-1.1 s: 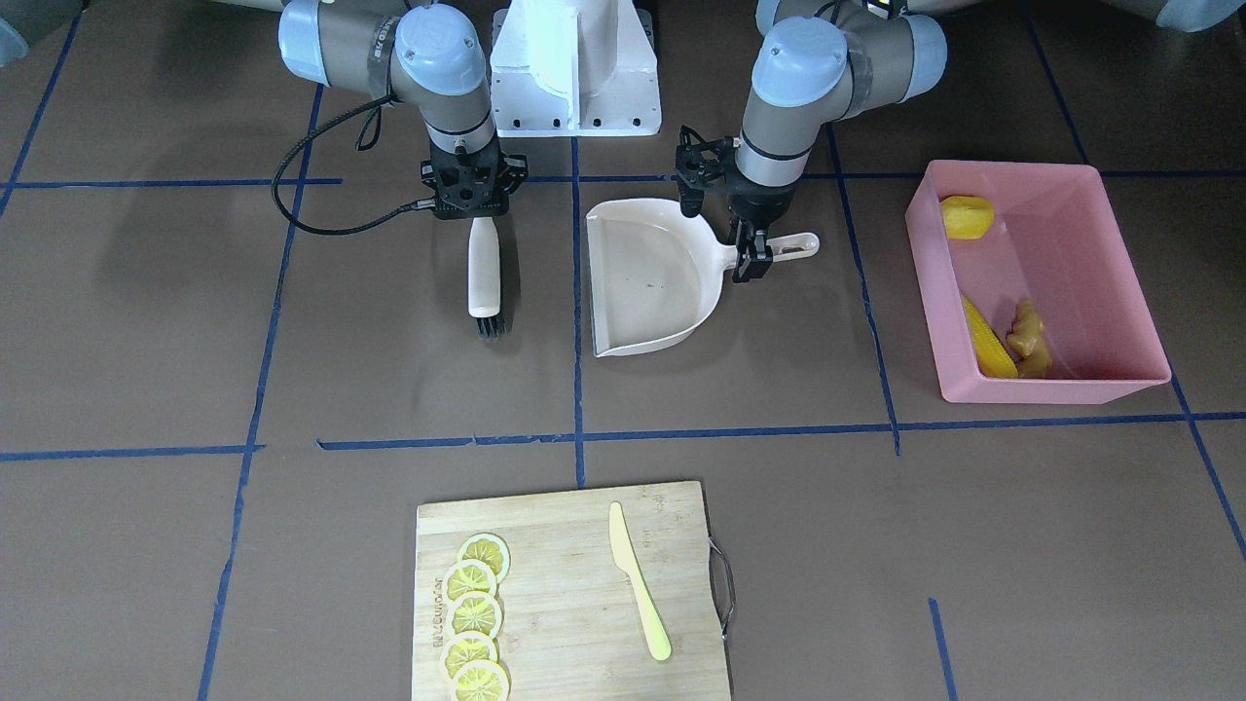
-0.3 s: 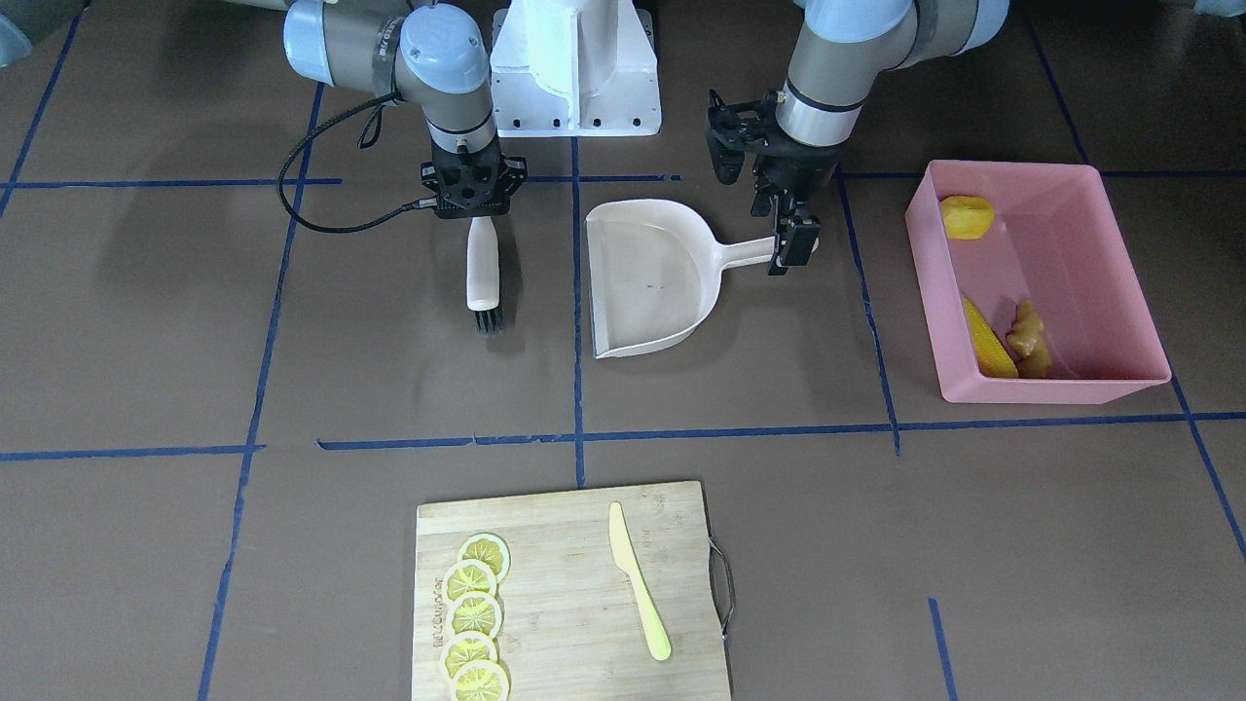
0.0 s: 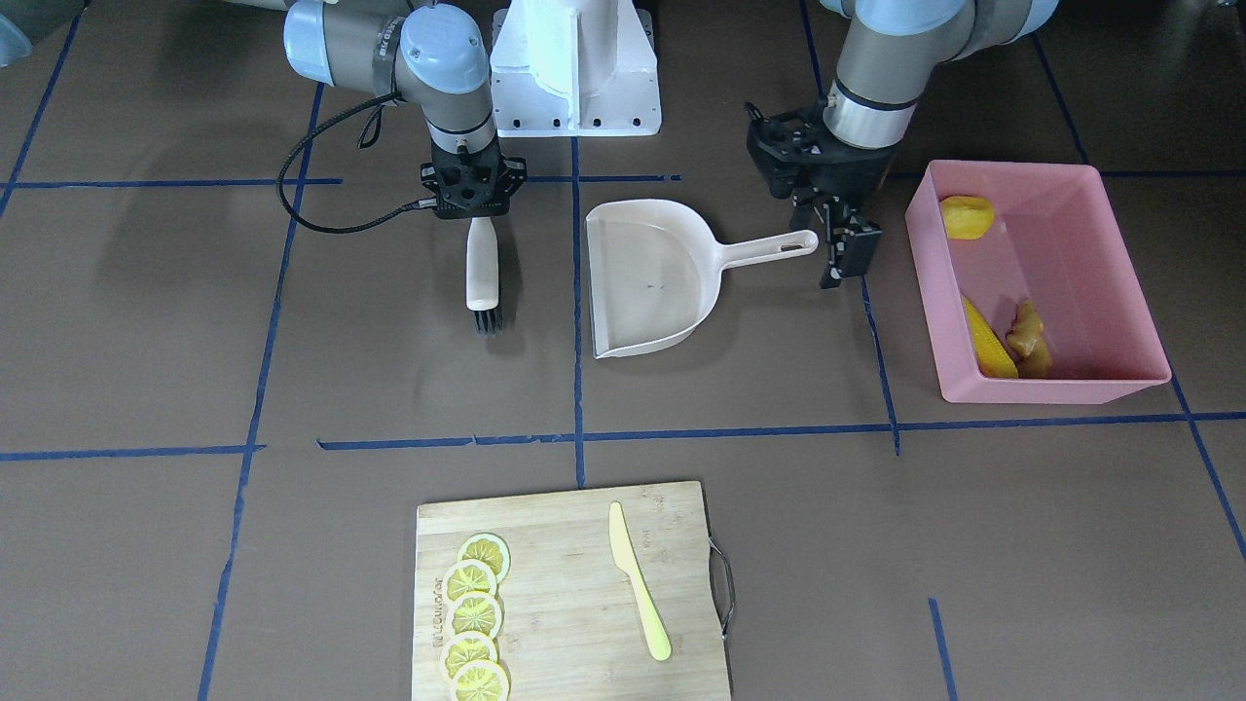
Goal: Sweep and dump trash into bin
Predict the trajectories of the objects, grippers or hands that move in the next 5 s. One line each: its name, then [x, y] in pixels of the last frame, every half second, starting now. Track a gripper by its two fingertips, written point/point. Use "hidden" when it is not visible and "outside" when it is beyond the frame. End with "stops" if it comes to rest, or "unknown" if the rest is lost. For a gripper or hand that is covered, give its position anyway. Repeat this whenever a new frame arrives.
white hand brush with black bristles: [483, 257] [483, 257] [473, 268] [418, 306] [338, 347] [168, 354] [95, 324] [48, 305] stops
robot's left gripper: [829, 293]/[800, 238] [1009, 326]/[948, 275] [1230, 319]/[1143, 283] outside outside outside outside stops
robot's right gripper: [488, 217]/[471, 218] [488, 218]/[471, 220] [484, 225]/[466, 226] [460, 253]/[441, 254] [361, 300]/[340, 301] [200, 307]/[177, 309] [103, 274]/[80, 276] [67, 264]/[45, 265] [63, 276]/[42, 277] [77, 276]/[28, 279] [61, 281]/outside

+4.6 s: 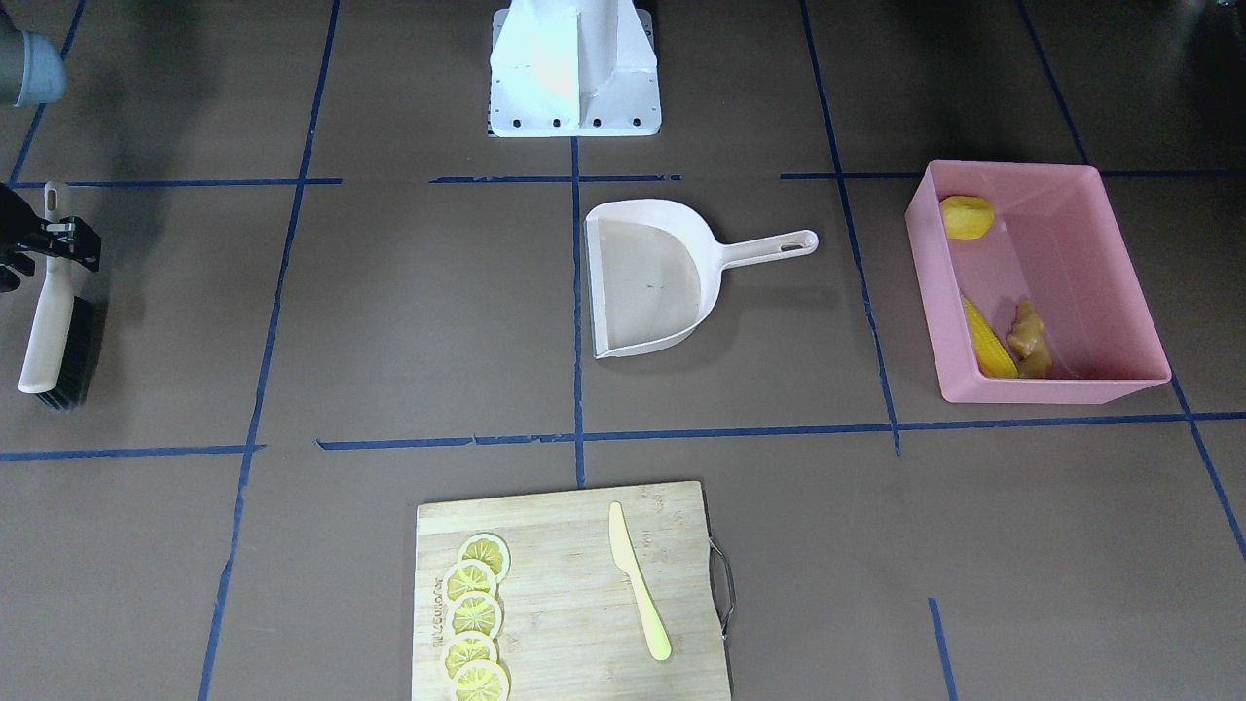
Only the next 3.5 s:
robot's right gripper: [82, 275]/[22, 278] [45, 283]/outside outside outside stops

